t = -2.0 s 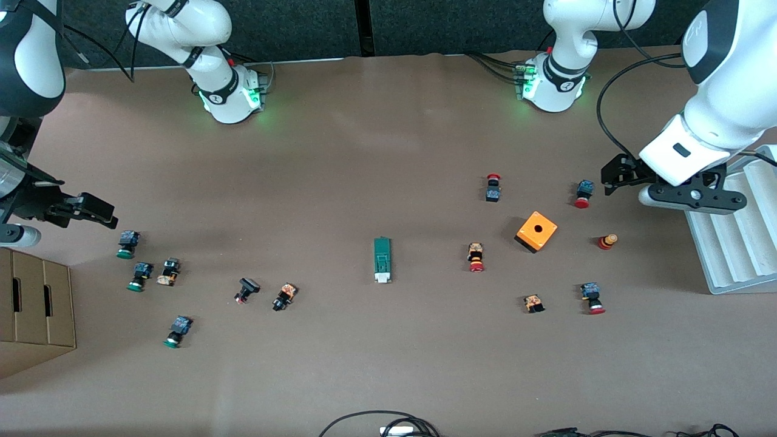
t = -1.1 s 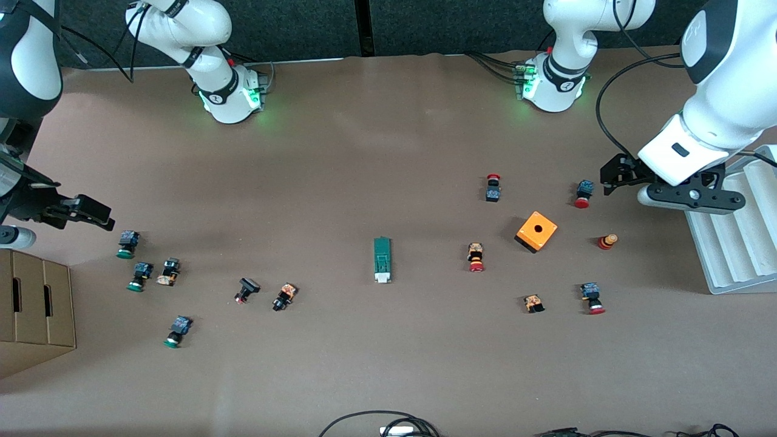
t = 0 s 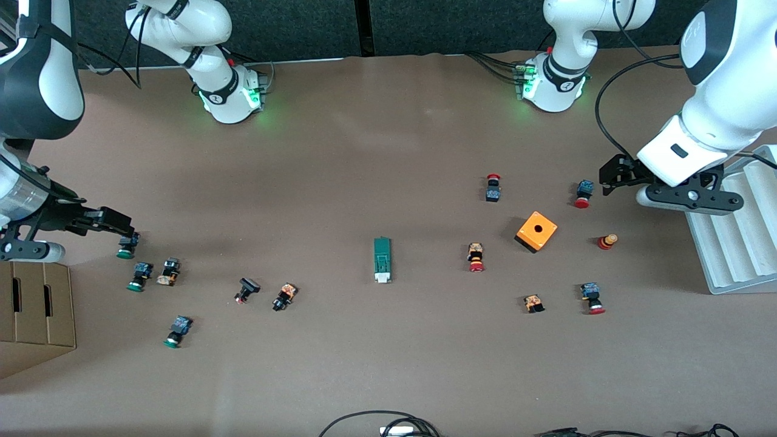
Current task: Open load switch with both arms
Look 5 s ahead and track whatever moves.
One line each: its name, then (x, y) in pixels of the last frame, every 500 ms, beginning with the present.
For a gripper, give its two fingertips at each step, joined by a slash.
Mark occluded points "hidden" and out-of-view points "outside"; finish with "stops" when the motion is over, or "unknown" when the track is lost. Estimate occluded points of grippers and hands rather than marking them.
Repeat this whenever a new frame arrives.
robot's left gripper: (606, 192)/(656, 199) (605, 192)/(654, 198) (568, 187)/(616, 190) (515, 177)/(562, 176) (475, 182)/(520, 178) (433, 194)/(476, 188) (413, 202)/(454, 196) (395, 206)/(435, 199) (378, 221)/(416, 216) (368, 238)/(404, 234) (363, 237)/(397, 234)

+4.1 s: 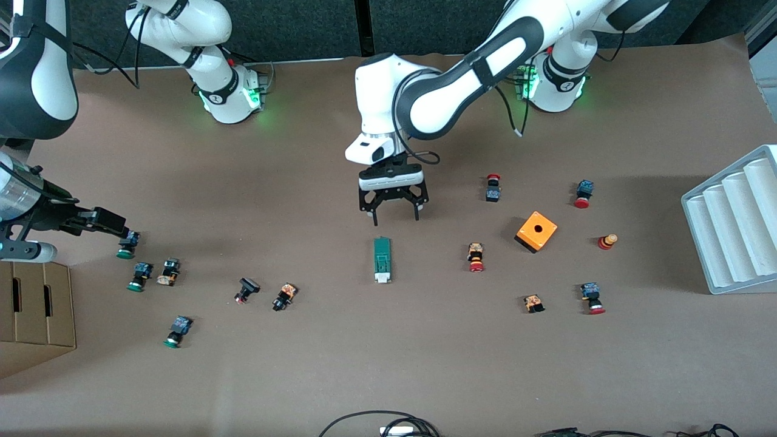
robot's left gripper: (377, 225)/(415, 220) (367, 239)/(402, 235) (362, 237)/(395, 234) (368, 247)/(399, 247) (365, 243)/(396, 243) (365, 243)/(394, 243) (368, 246)/(392, 246) (370, 247)/(392, 247) (370, 247)/(392, 247) (371, 249)/(393, 249) (373, 252)/(395, 253)
robot's right gripper: (83, 233)/(125, 235) (83, 233)/(125, 235) (83, 233)/(125, 235) (83, 233)/(125, 235) (83, 233)/(125, 235) (80, 234)/(123, 237) (102, 232)/(143, 233) (148, 245)/(188, 247) (214, 253)/(249, 267) (302, 253)/(326, 279) (354, 258)/(366, 290)

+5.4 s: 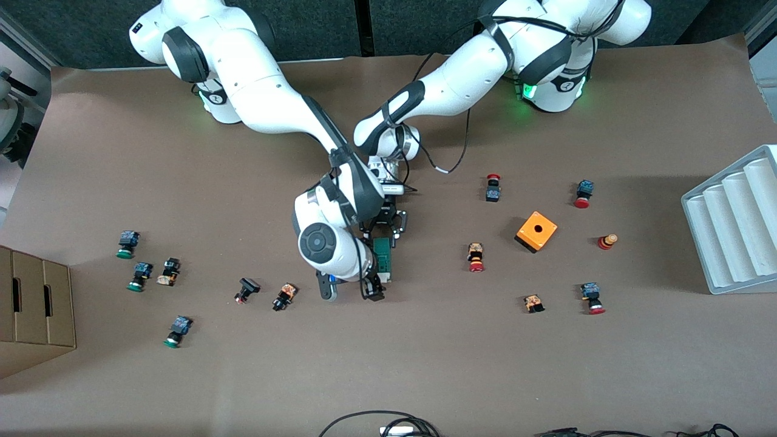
robot's right gripper: (374, 258)/(382, 289) (375, 263)/(379, 292) (378, 261)/(382, 288) (382, 262)/(385, 286) (384, 265)/(386, 282) (384, 267)/(386, 282) (384, 267)/(386, 281) (384, 265)/(385, 279) (383, 262)/(385, 276) (386, 254)/(388, 268) (387, 249)/(389, 263)

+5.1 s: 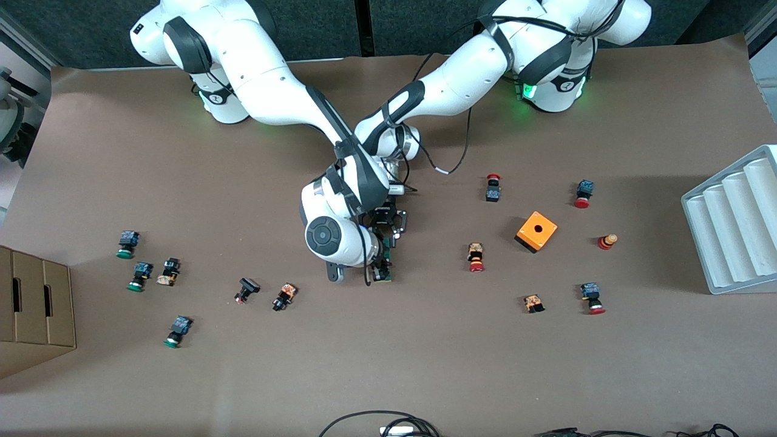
robot's right gripper: (386, 249)/(388, 263) (381, 246)/(384, 260) (381, 246)/(383, 258) (377, 242)/(380, 253) (376, 240)/(379, 251) (376, 240)/(379, 251) (377, 240)/(380, 251) (351, 244)/(359, 272) (281, 249)/(303, 278) (188, 236)/(222, 251) (94, 215)/(136, 214)

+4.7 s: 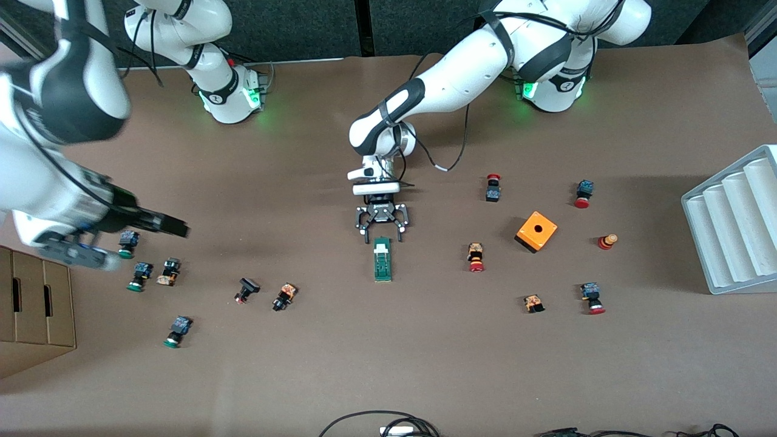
robot's left gripper: (368, 245)/(398, 243) (369, 237)/(399, 233) (369, 229)/(397, 225) (372, 223)/(398, 223) (379, 218)/(408, 225) (402, 218)/(438, 231) (459, 213)/(504, 226) (526, 203)/(575, 213) (585, 208)/(635, 217) (626, 200)/(676, 204) (636, 190)/(686, 193)
robot's right gripper: (150, 226)/(187, 234) (77, 213)/(121, 209) (75, 214)/(120, 209) (67, 215)/(114, 210) stops

